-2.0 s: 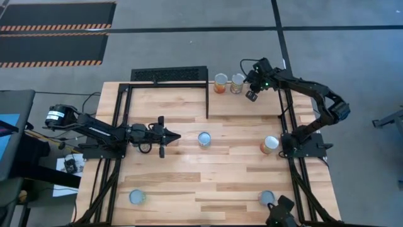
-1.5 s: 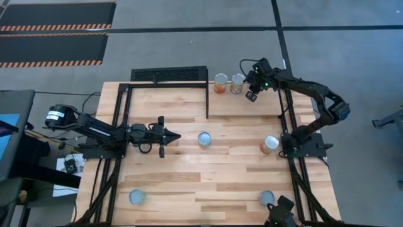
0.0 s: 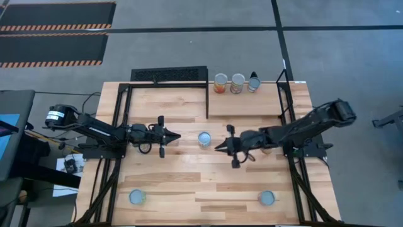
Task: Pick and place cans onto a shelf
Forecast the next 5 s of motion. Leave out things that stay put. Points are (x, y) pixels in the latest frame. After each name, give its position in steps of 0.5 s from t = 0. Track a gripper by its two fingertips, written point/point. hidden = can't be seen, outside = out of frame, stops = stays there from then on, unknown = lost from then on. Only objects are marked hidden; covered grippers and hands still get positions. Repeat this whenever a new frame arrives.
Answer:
small silver can with patterned label: (204, 139) (204, 139) (204, 139) (204, 139) (211, 138) (232, 122) (256, 99) (265, 90) (268, 86) (268, 85) hidden
robot's right gripper: (215, 151)/(215, 149) (210, 154)/(210, 146) (208, 153)/(208, 143) (207, 146)/(206, 138) (209, 144)/(208, 143) (233, 124)/(233, 124) (257, 95)/(258, 95) (264, 85)/(265, 84) (263, 83)/(264, 82) (262, 82)/(264, 81) (264, 78)/(267, 77)

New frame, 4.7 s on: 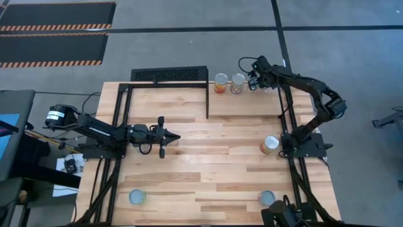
tall can with pale label: (139, 143) (139, 143) (139, 143) (139, 143) (139, 143) hidden (139, 143) (139, 142) (143, 140) (153, 139) (175, 138)
robot's left gripper: (181, 137)/(181, 137) (181, 137)/(181, 137) (181, 136)/(181, 137) (181, 136)/(181, 137) (179, 143)/(179, 143) (156, 148)/(156, 149) (142, 148)/(143, 151) (141, 141)/(144, 146) (141, 141)/(141, 143) (153, 145)/(153, 145) (182, 144)/(182, 144)
robot's right gripper: (262, 82)/(265, 81) (261, 82)/(263, 81) (246, 123)/(246, 123) (255, 143)/(255, 143) (234, 155)/(234, 155) (225, 151)/(225, 151) (219, 150)/(219, 149) (216, 150)/(216, 149) (216, 150)/(216, 149) (216, 150)/(216, 149) (221, 150)/(221, 149)

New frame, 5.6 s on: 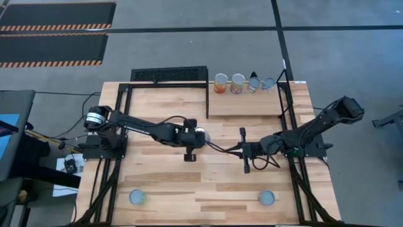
tall can with pale label: (203, 137) (200, 137) (199, 137) (199, 137) (199, 137) (199, 137) (198, 137) (198, 136) (206, 129) (224, 113) (238, 100)
robot's left gripper: (199, 140)/(199, 140) (200, 138)/(200, 140) (194, 143)/(194, 143) (182, 139)/(182, 139) stops
robot's right gripper: (224, 151)/(224, 151) (224, 151)/(224, 151) (220, 148)/(220, 148) (205, 144)/(205, 140) (201, 143)/(200, 136) (201, 141)/(200, 138) (199, 142)/(199, 135) (200, 142)/(199, 137) (206, 141)/(206, 141) (228, 124)/(228, 123) (236, 102)/(236, 102)

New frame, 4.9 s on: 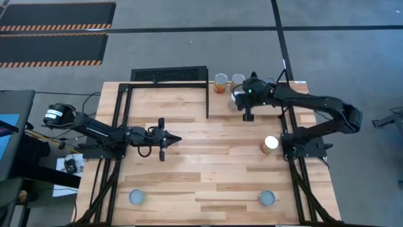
robot's left gripper: (182, 139)/(182, 139) (182, 139)/(182, 139) (182, 139)/(182, 139) (182, 139)/(182, 139) (183, 144)/(183, 144) (174, 164)/(174, 164) (179, 165)/(179, 165) (197, 178)/(197, 178) (201, 180)/(201, 180) (201, 178)/(201, 178) (201, 175)/(201, 175)
robot's right gripper: (236, 103)/(236, 103) (237, 99)/(237, 99) (238, 98)/(238, 97) (237, 98)/(238, 95) (231, 108)/(231, 107) (225, 132)/(225, 132) (238, 163)/(238, 163) (253, 189)/(253, 189) (267, 203)/(268, 197) (261, 204)/(263, 196) (258, 200)/(260, 196)

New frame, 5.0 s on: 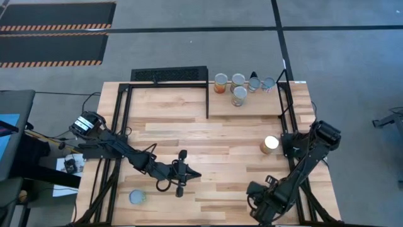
small can with pink label: hidden hidden hidden hidden (241, 153) hidden hidden hidden (254, 100) stops
robot's left gripper: (201, 175)/(201, 175) (201, 176)/(201, 176) (201, 176)/(201, 176) (202, 175)/(202, 175) (206, 166)/(206, 166) (200, 153)/(200, 153) (200, 151)/(200, 151) (200, 151)/(200, 151) (200, 152)/(200, 152) (198, 161)/(198, 161) (177, 175)/(177, 175)
robot's right gripper: (258, 200)/(260, 196) (262, 204)/(265, 197) (264, 202)/(267, 197) (259, 196)/(259, 195) (244, 157)/(244, 157) (254, 116)/(254, 116) (256, 102)/(256, 102) (253, 104)/(254, 102) (252, 102)/(254, 98) (236, 121)/(236, 121) (231, 136)/(231, 135)

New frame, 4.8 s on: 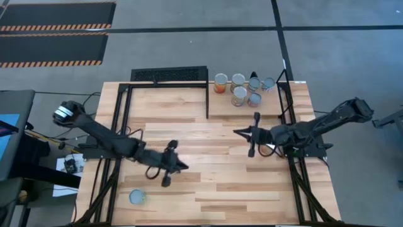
can with green label: (137, 197) hidden (137, 197) (138, 196) (139, 195) (158, 180) (195, 154) (221, 142) (222, 145) stops
robot's left gripper: (189, 168)/(189, 168) (163, 189)/(163, 189) (142, 207)/(143, 208) (139, 199)/(143, 205) (139, 193)/(143, 199) (153, 187)/(153, 187) (203, 157)/(203, 157) (222, 146)/(222, 146) (224, 147)/(224, 148) (224, 149)/(224, 153) (213, 158)/(213, 159)
robot's right gripper: (234, 131)/(234, 131) (228, 139)/(228, 139) (229, 149)/(229, 149) (233, 161)/(233, 160) (235, 161)/(235, 161) (234, 161)/(234, 160) (238, 157)/(238, 156) (243, 146)/(243, 146) (243, 146)/(243, 146) (243, 148)/(243, 148) (233, 151)/(233, 150)

